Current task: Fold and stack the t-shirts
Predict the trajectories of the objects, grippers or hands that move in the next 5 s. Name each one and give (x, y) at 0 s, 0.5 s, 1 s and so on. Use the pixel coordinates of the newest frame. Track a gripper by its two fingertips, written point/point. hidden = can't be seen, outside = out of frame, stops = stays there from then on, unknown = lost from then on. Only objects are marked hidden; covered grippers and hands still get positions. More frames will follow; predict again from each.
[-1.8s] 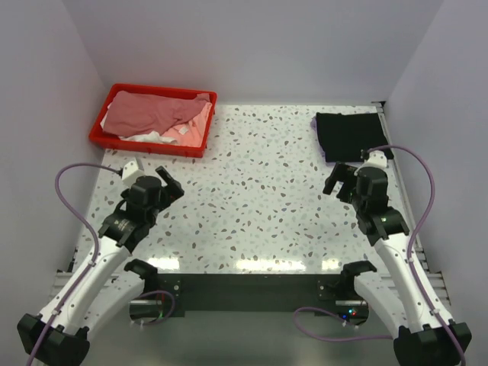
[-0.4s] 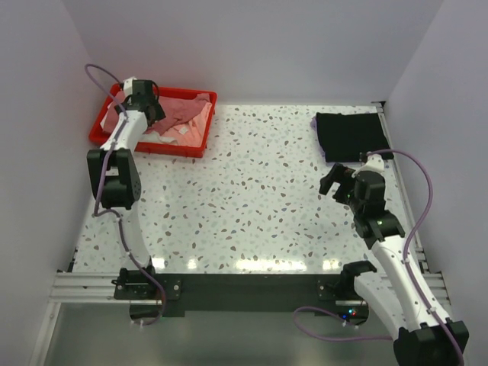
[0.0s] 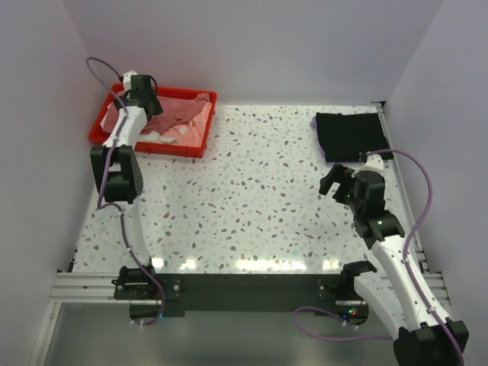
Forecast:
dusty red t-shirt: (149, 113) (149, 113) (149, 113) (150, 113) (157, 91) (165, 64) (206, 120) (248, 198) (253, 207) stops
robot's left gripper: (129, 121)/(151, 112) (141, 111)/(164, 105) (154, 116)/(171, 111) (163, 110)/(164, 110) (150, 75)/(151, 75) (146, 23)/(147, 23) (188, 55)/(188, 55) (240, 168)/(254, 172) (210, 186)/(233, 185) (189, 203)/(212, 196) (216, 193)/(224, 192)
robot's right gripper: (322, 180)/(346, 187) (320, 181)/(345, 189) (319, 182)/(344, 189) (319, 183)/(343, 191) (319, 183)/(344, 190) (320, 181)/(345, 188) (322, 180)/(347, 187) (318, 181)/(343, 187) (308, 189)/(331, 193) (285, 216)/(307, 216) (284, 218)/(306, 220)

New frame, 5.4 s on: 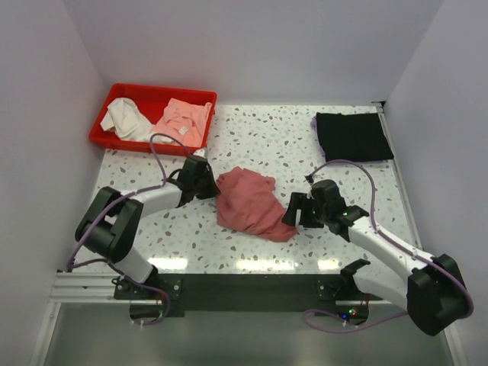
dusty red t-shirt: (250, 206) (237, 202) (234, 187) (235, 172) (237, 179) (238, 187) (255, 200) (250, 207) stops
robot's left gripper: (218, 191)/(218, 191) (203, 199)/(203, 199) (198, 187)/(198, 186) (179, 144)/(179, 144) (143, 124)/(144, 124) (137, 116)/(137, 117) (187, 176)/(213, 172) (190, 187)/(215, 184) (190, 232)/(215, 228) (194, 252)/(215, 248) (201, 246)/(203, 246)
robot's right gripper: (283, 220)/(300, 221) (276, 227)/(283, 226) (282, 193)/(282, 193) (306, 156)/(307, 156) (346, 136)/(347, 136) (356, 150)/(356, 150) (300, 188)/(328, 187) (305, 178)/(333, 181) (302, 184)/(330, 186) stops

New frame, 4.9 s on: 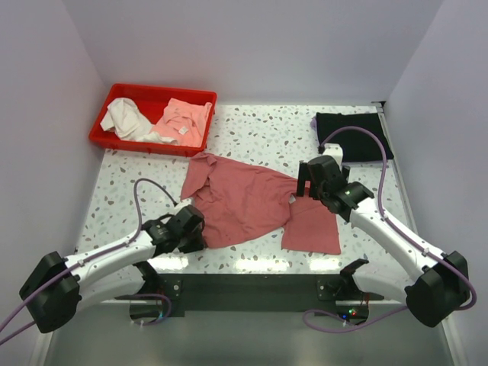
dusty red t-shirt: (250, 207) (250, 207) (253, 205) (252, 198) (250, 190) (250, 182) (257, 178) (265, 174) (263, 141) (261, 162) (261, 183)
robot's left gripper: (200, 247)/(205, 246) (202, 239)/(202, 239) (200, 174)/(200, 174) (185, 162)/(185, 162) (178, 160)/(179, 160) (147, 122)/(148, 122) (64, 103)/(64, 103) (124, 78)/(125, 78) (148, 20)/(149, 20) (140, 133)/(140, 133) (161, 216)/(161, 216)
robot's right gripper: (302, 186)/(330, 188) (305, 191)/(333, 192) (314, 189)/(339, 198) (303, 188)/(323, 201) (310, 192)/(310, 192) (339, 136)/(340, 136) (394, 113)/(394, 113) (363, 91)/(363, 91) (354, 40)/(354, 40) (337, 138)/(337, 138) (318, 222)/(318, 222)

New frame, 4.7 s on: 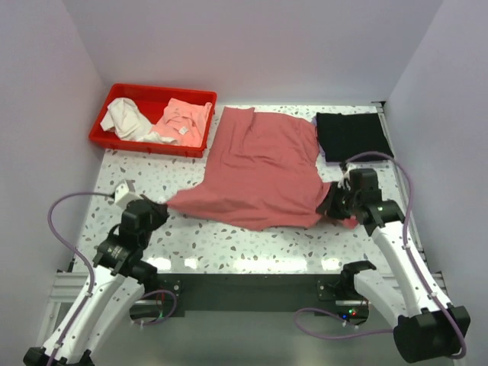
dusty red t-shirt: (261, 175) (261, 190) (261, 197) (261, 197) (262, 199) (254, 208) (238, 220) (238, 220) (240, 224) (243, 230) (244, 233)
robot's left gripper: (164, 205)/(164, 205) (156, 228)/(156, 227) (138, 236)/(147, 209) (179, 213)/(199, 197) (186, 225)/(206, 210) (159, 210)/(176, 191) (149, 202)/(166, 183) (170, 229)/(188, 213) (164, 218)/(183, 201) (180, 186)/(201, 176) (174, 187)/(196, 178)
robot's right gripper: (318, 209)/(318, 209) (319, 225)/(321, 226) (313, 226)/(337, 238) (296, 192)/(320, 199) (279, 218)/(303, 220) (233, 263)/(254, 254) (212, 254)/(231, 238) (234, 164)/(256, 159) (247, 174)/(269, 168) (286, 208)/(310, 210) (290, 199)/(316, 202)

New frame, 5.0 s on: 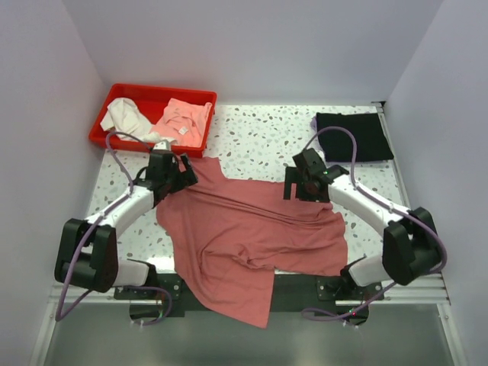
dusty red t-shirt: (244, 233) (246, 233) (257, 226) (269, 220) (272, 218) (267, 219) (250, 219) (242, 217) (242, 215) (240, 208) (237, 202)
robot's left gripper: (174, 187)/(196, 178) (186, 194)/(208, 187) (216, 182)/(239, 179) (223, 165)/(246, 165) (216, 168)/(239, 170) (198, 187)/(221, 186) (168, 195)/(191, 187) (152, 198)/(175, 186) (172, 195)/(196, 185) (183, 213)/(207, 206) (177, 189)/(200, 181)
robot's right gripper: (289, 197)/(315, 199) (294, 197)/(318, 200) (321, 188)/(344, 198) (326, 170)/(348, 179) (325, 174)/(348, 184) (303, 189)/(326, 194) (282, 179)/(305, 181) (275, 172)/(298, 173) (289, 185)/(314, 186) (295, 208)/(320, 210) (292, 181)/(316, 185)

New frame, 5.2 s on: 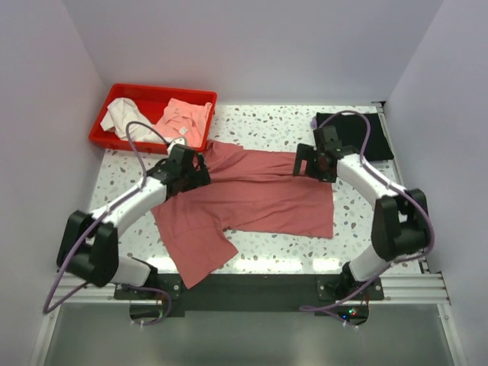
dusty red t-shirt: (236, 200) (236, 200) (236, 200) (236, 200) (236, 200) (237, 200) (238, 197) (239, 195) (250, 177) (257, 187) (262, 199)
robot's left gripper: (183, 187)/(207, 180) (192, 267)/(219, 265) (181, 279)/(204, 276) (192, 277)/(203, 275) (199, 277)/(201, 277) (198, 271)/(198, 271) (193, 256)/(194, 256) (189, 247)/(189, 247) (179, 173)/(180, 172) (109, 68)/(109, 68) (140, 65)/(141, 66)
robot's right gripper: (295, 175)/(319, 179) (302, 191)/(327, 197) (305, 195)/(329, 201) (307, 195)/(332, 201) (314, 201)/(339, 209) (320, 219)/(343, 231) (319, 233)/(331, 240) (324, 228)/(325, 228) (340, 170)/(340, 170) (386, 123)/(386, 123) (433, 118)/(433, 118)

